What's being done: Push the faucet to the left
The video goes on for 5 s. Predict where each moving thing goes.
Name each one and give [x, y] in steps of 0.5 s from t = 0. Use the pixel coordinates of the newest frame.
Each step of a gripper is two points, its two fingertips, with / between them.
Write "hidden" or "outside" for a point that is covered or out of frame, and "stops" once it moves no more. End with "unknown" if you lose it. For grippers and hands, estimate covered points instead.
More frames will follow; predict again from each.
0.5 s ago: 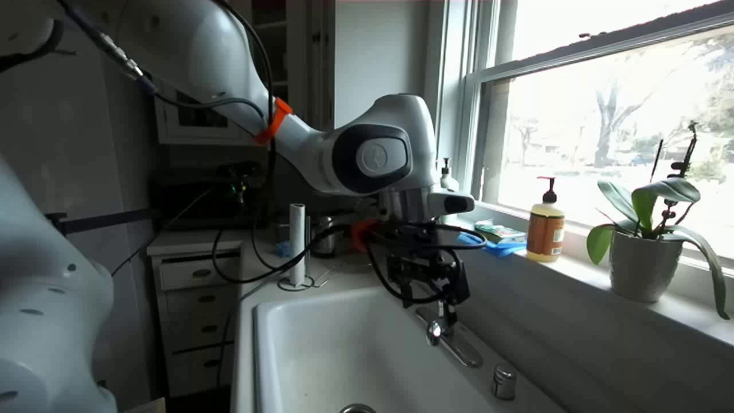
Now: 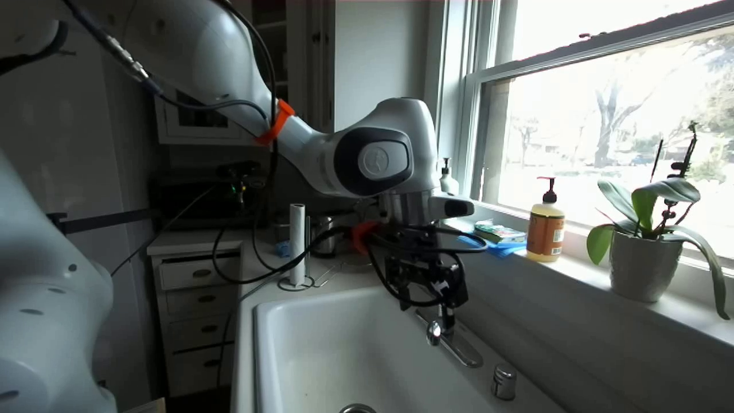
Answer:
chrome faucet spout: [438, 327] [438, 327] [438, 327] [438, 327] [434, 326] [422, 320] [411, 313] [406, 305] [402, 297] [402, 291] [403, 290]
gripper: [448, 326]/[408, 310] [448, 334]/[406, 321] [458, 337]/[415, 327] [445, 339]/[404, 328] [437, 338]/[401, 323] [418, 333]/[388, 317] [396, 327]/[375, 312] [385, 316]/[371, 302] [382, 304]/[373, 289] [383, 292]/[375, 277] [384, 291]/[375, 277]

